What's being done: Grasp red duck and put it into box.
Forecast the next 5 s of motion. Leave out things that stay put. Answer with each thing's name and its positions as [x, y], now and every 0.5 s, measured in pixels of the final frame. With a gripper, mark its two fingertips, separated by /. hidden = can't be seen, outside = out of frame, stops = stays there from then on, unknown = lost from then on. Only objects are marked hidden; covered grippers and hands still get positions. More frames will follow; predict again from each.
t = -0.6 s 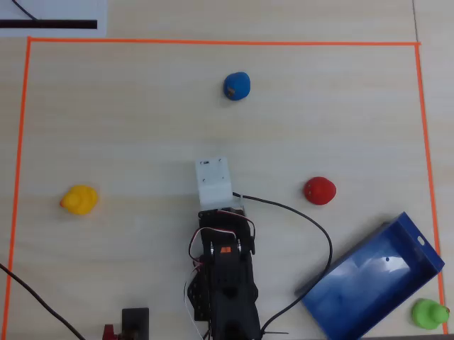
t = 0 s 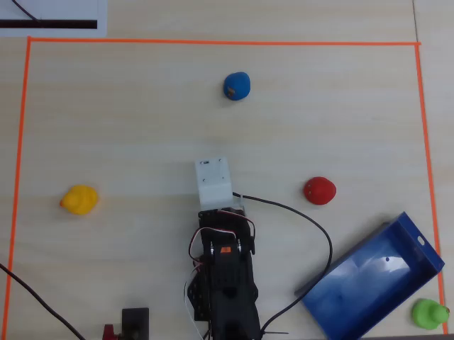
gripper: [221, 210]/[221, 210] [221, 210]/[221, 210] [221, 210]/[221, 210] [221, 210]/[221, 210] [229, 175]/[229, 175] [301, 136]/[299, 134] [358, 170]/[345, 152] [335, 189]/[325, 170] [320, 199]/[310, 181] stops

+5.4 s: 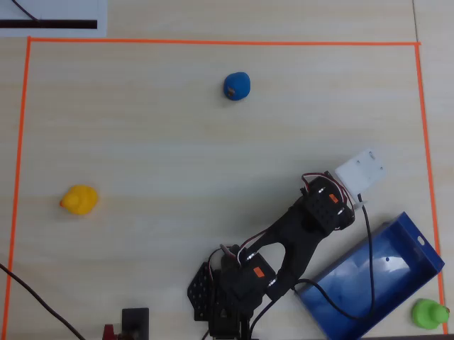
red duck: hidden [353, 179] hidden hidden hidden hidden [388, 263] stops
gripper: [326, 197]/[323, 192] [355, 181]/[353, 176] [408, 244]/[407, 238] [387, 271]/[386, 265] [399, 278]/[398, 271] [401, 275]/[398, 252] [353, 159]/[353, 158] [226, 189]/[226, 189] [223, 211]/[223, 211] stops

